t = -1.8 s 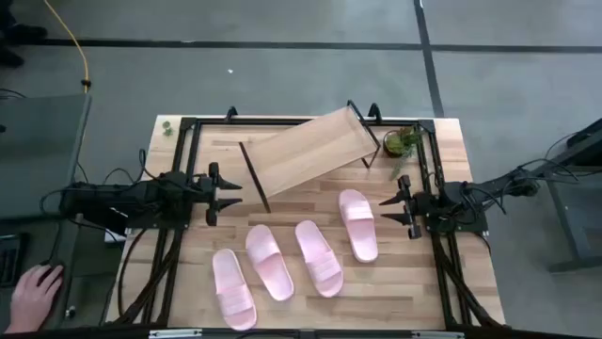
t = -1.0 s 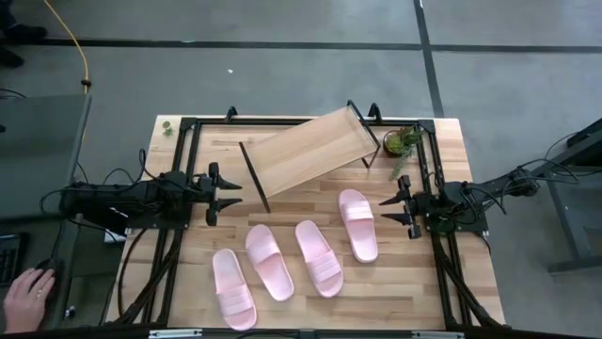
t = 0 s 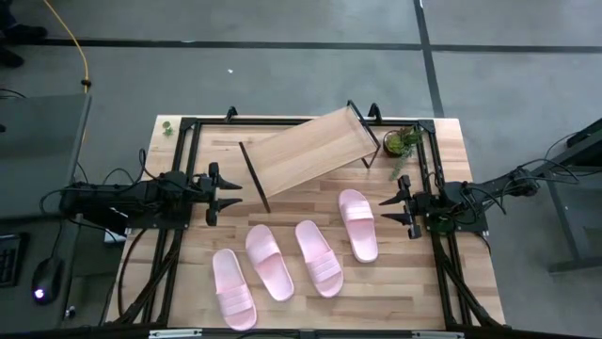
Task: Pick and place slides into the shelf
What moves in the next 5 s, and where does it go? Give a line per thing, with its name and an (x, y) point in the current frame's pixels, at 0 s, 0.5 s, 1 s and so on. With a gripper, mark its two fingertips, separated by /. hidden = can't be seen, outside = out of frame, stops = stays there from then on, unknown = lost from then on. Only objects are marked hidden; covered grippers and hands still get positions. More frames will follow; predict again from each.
robot's left gripper: (242, 189)/(242, 200) (242, 189)/(242, 200) (242, 189)/(242, 200) (242, 189)/(242, 200) (242, 189)/(242, 200) (242, 189)/(242, 200) (242, 189)/(242, 200) (242, 189)/(242, 199) (241, 183)/(240, 193) (241, 183)/(240, 192) (236, 172)/(236, 182)
robot's right gripper: (380, 214)/(378, 205) (380, 214)/(378, 205) (380, 214)/(378, 205) (380, 214)/(378, 205) (380, 214)/(378, 205) (380, 214)/(378, 205) (380, 214)/(378, 205) (380, 214)/(378, 205) (383, 209)/(382, 200) (383, 208)/(382, 198) (385, 201)/(384, 192)

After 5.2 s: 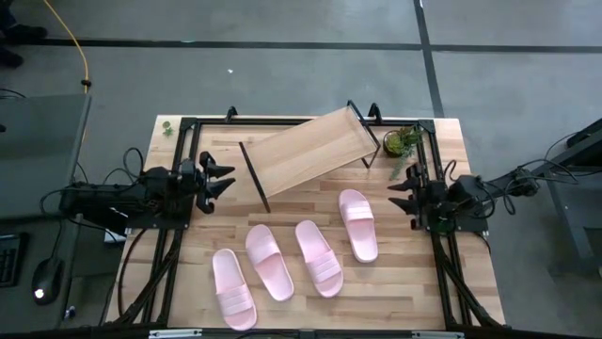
robot's right gripper: (388, 198)/(387, 188) (396, 187)/(396, 177) (396, 187)/(396, 177) (400, 185)/(399, 175) (378, 192)/(378, 182) (355, 202)/(356, 192) (356, 212)/(358, 203) (363, 217)/(365, 210) (362, 227)/(364, 219) (360, 229)/(362, 221) (362, 223)/(364, 216)

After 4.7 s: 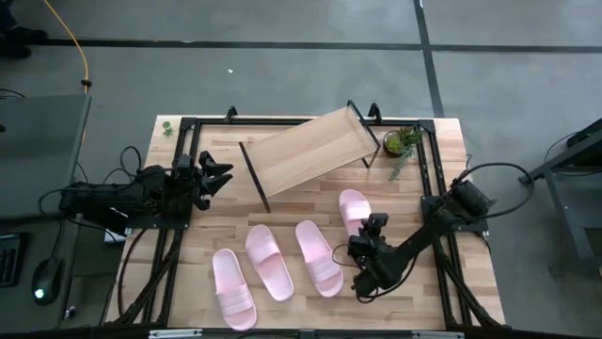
pink slide sandal: (358, 225) (358, 225) (358, 225) (358, 225) (358, 225) (360, 225) (363, 226) (368, 222) (372, 210) (372, 196) (366, 179)
robot's right gripper: (360, 226)/(362, 219) (362, 222)/(364, 215) (357, 217)/(359, 210) (356, 215)/(358, 209) (356, 213)/(356, 212) (357, 212)/(357, 212) (361, 211)/(361, 211) (367, 208)/(367, 208) (370, 197)/(370, 197) (370, 183)/(370, 183) (360, 166)/(360, 166)

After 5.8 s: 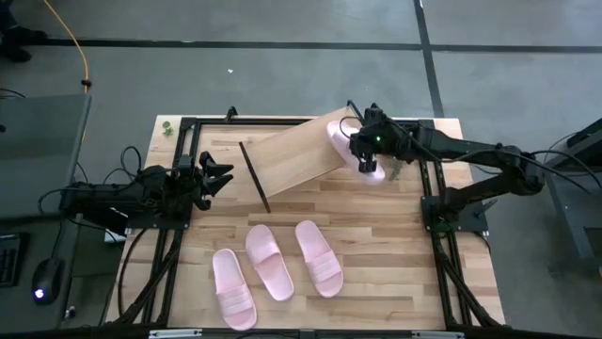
pink slide sandal: (356, 152) (352, 139) (349, 132) stops
robot's right gripper: (351, 135)/(351, 135) (349, 120)/(349, 120) (344, 115)/(344, 115) (346, 113)/(346, 113) (348, 112)/(348, 112) (350, 115)/(350, 111) (350, 118)/(351, 110) (352, 117)/(354, 108) (352, 120)/(356, 106) (350, 127)/(352, 112) (352, 131)/(356, 116)

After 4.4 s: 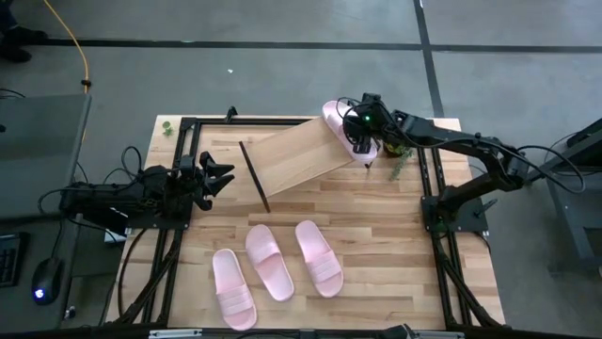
robot's left gripper: (235, 168)/(235, 176) (235, 168)/(235, 177) (236, 169)/(235, 178) (235, 169)/(235, 178) (235, 171)/(234, 180) (237, 182)/(234, 190) (242, 203)/(239, 209) (242, 215)/(239, 221) (241, 228)/(233, 234) (257, 247)/(252, 255) (260, 258)/(257, 268)
robot's right gripper: (350, 126)/(353, 112) (352, 130)/(356, 115) (346, 145)/(350, 130) (334, 177)/(338, 161) (334, 202)/(337, 185) (328, 220)/(329, 204) (328, 241)/(328, 224) stops

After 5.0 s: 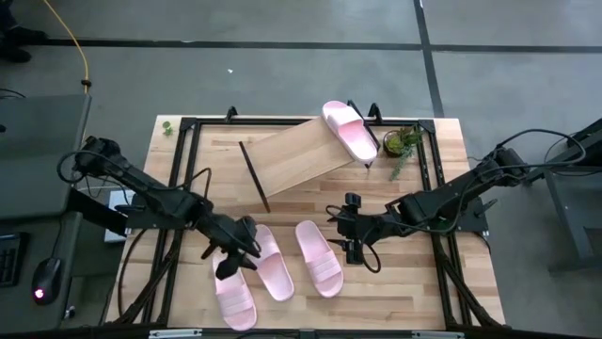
robot's left gripper: (260, 258)/(257, 268) (262, 253)/(261, 265) (263, 253)/(263, 265) (264, 258)/(264, 269) (261, 256)/(262, 268) (262, 255)/(263, 266) (263, 252)/(264, 263) (263, 248)/(265, 258) (265, 240)/(267, 250) (265, 244)/(265, 245) (263, 243)/(263, 244)

